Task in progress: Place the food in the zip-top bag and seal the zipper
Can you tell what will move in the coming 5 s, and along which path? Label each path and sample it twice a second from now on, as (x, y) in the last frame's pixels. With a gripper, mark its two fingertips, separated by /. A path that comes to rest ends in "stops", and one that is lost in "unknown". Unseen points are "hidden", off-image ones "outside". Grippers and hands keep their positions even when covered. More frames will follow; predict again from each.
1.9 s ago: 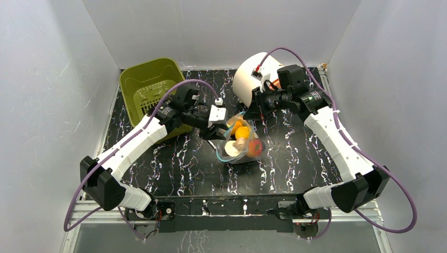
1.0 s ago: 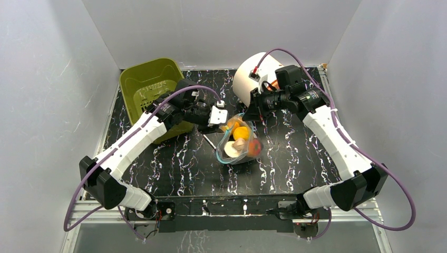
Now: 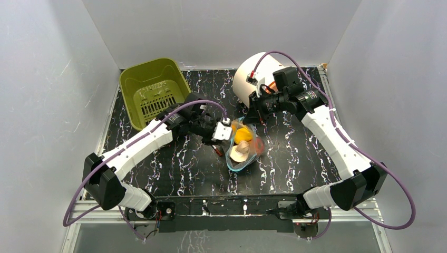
robot's left gripper: (230, 137)/(228, 144) (231, 135)/(229, 140) (230, 138)/(230, 138) (226, 133)/(226, 133) (224, 138)/(224, 138) (225, 138)/(225, 138) (225, 137)/(225, 137) (223, 136)/(223, 136) (222, 137)/(222, 137) (220, 139)/(220, 139) (218, 137)/(218, 137)
robot's right gripper: (243, 122)/(243, 122) (243, 122)/(243, 122) (244, 119)/(246, 118) (244, 110)/(251, 106) (238, 126)/(243, 112) (222, 137)/(224, 119) (224, 139)/(225, 124) (224, 133)/(224, 133) (225, 136)/(225, 130) (223, 139)/(223, 130) (223, 140)/(223, 130)

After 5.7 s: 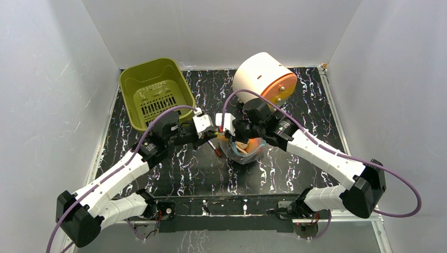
robot's right gripper: (225, 136)/(225, 136) (228, 138)/(228, 138) (227, 139)/(227, 139) (223, 142)/(223, 135) (216, 139)/(216, 135) (220, 135)/(220, 135) (222, 138)/(222, 138) (218, 139)/(218, 139) (219, 137)/(219, 136) (225, 136)/(225, 136) (226, 139)/(226, 139)

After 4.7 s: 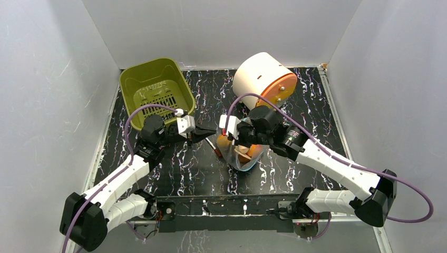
robot's left gripper: (216, 132)/(216, 132) (219, 135)/(219, 139) (220, 138)/(220, 141) (219, 136)/(219, 136) (215, 132)/(215, 132) (223, 136)/(223, 142) (224, 139)/(224, 139) (222, 135)/(222, 135) (219, 132)/(219, 132) (220, 132)/(221, 141) (222, 136)/(222, 136)
robot's right gripper: (228, 137)/(229, 136) (223, 139)/(223, 139) (220, 141)/(220, 140) (221, 137)/(221, 137) (230, 138)/(230, 138) (224, 139)/(224, 138) (223, 140)/(223, 140) (225, 137)/(225, 137) (227, 135)/(227, 135) (224, 138)/(224, 138) (224, 138)/(224, 138)

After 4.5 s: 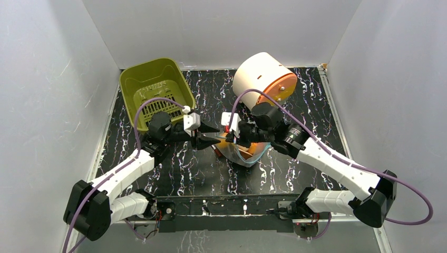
clear zip-top bag of food: (242, 147) (242, 147) (235, 145) (233, 141) (234, 137) (235, 137) (236, 138) (239, 139) (243, 140) (246, 143) (250, 145)
robot's left gripper: (220, 132)/(221, 140) (221, 134)/(222, 138) (219, 132)/(219, 132) (210, 119)/(210, 119) (206, 114)/(206, 114) (206, 113)/(206, 113) (206, 113)/(206, 113) (206, 113)/(206, 113) (209, 117)/(209, 117) (209, 133)/(209, 133) (216, 110)/(220, 113)
robot's right gripper: (225, 139)/(226, 138) (224, 138)/(224, 138) (227, 134)/(227, 134) (242, 127)/(242, 127) (248, 125)/(249, 125) (255, 127)/(255, 127) (261, 130)/(261, 129) (272, 131)/(272, 130) (278, 133)/(278, 133) (277, 146)/(277, 145) (282, 129)/(282, 129)

